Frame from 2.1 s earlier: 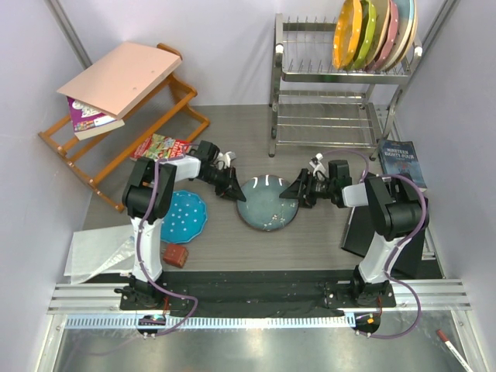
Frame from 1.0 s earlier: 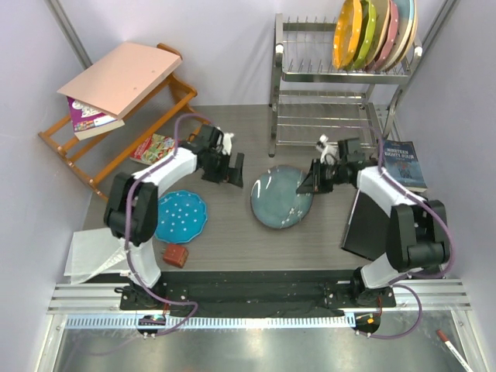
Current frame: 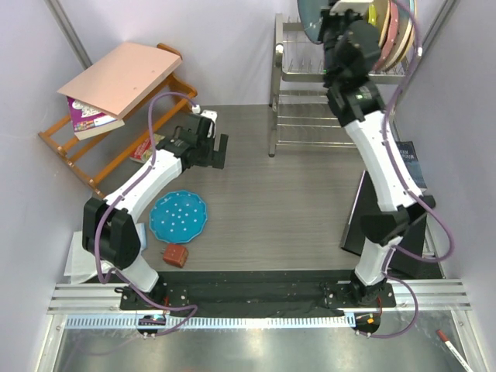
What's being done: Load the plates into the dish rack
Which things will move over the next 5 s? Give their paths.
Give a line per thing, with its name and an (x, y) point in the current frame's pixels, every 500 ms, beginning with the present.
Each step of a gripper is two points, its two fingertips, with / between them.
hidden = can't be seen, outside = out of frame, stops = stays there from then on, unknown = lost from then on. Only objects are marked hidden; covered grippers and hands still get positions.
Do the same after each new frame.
robot's right gripper: outside (337, 6)/(341, 6) (344, 14)/(347, 14) (339, 29)/(342, 28) (340, 29)/(343, 29) (341, 28)/(344, 27) (343, 23)/(346, 23) (352, 23)/(355, 23) (351, 17)/(355, 17) (343, 26)/(346, 26) (334, 23)/(351, 24)

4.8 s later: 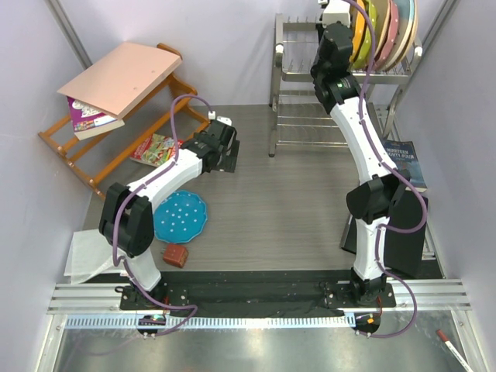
blue polka-dot plate: (178, 217) (178, 217) (178, 217) (178, 217) (211, 212) (249, 212) (262, 214) (262, 214) (263, 215) (266, 214) (268, 212)
robot's left gripper: (201, 161)/(227, 166) (197, 160)/(223, 168) (198, 195)/(200, 196) (200, 212)/(200, 212) (226, 212)/(226, 212) (282, 220)/(282, 220) (230, 183)/(252, 195) (218, 207)/(234, 208) (234, 212)/(238, 212) (242, 213)/(243, 213) (246, 211)/(246, 211)
robot's right gripper: (337, 28)/(346, 28) (329, 17)/(349, 17) (344, 31)/(374, 31) (306, 124)/(335, 116) (310, 175)/(338, 171) (327, 188)/(357, 187) (302, 203)/(324, 203) (289, 211)/(308, 214) (284, 208)/(299, 211) (279, 207)/(290, 211) (283, 214)/(287, 216)

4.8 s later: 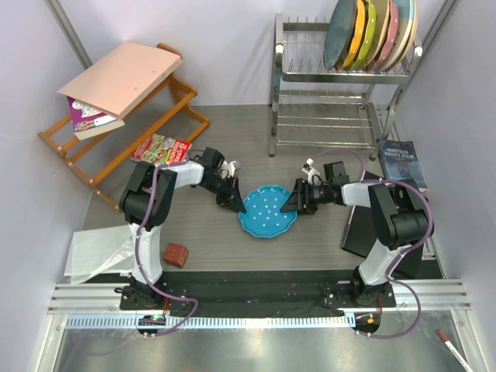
blue polka-dot plate: (267, 212) (269, 212) (279, 202) (309, 136) (344, 51) (328, 14) hidden hidden hidden hidden (329, 34)
robot's left gripper: (245, 212)/(245, 212) (246, 211)/(246, 211) (230, 198)/(244, 197) (201, 166)/(226, 170) (192, 154)/(219, 160) (193, 164)/(220, 170) (193, 166)/(220, 171) (194, 167)/(221, 171) (195, 170)/(221, 175) (196, 169)/(222, 174) (193, 155)/(220, 161)
robot's right gripper: (281, 211)/(288, 214) (283, 212)/(286, 214) (291, 200)/(294, 201) (309, 146)/(314, 144) (354, 47)/(363, 47) (340, 15)/(350, 15) (334, 19)/(344, 20) (328, 28)/(337, 28) (330, 29)/(338, 29) (324, 22)/(346, 22) (330, 9)/(366, 9)

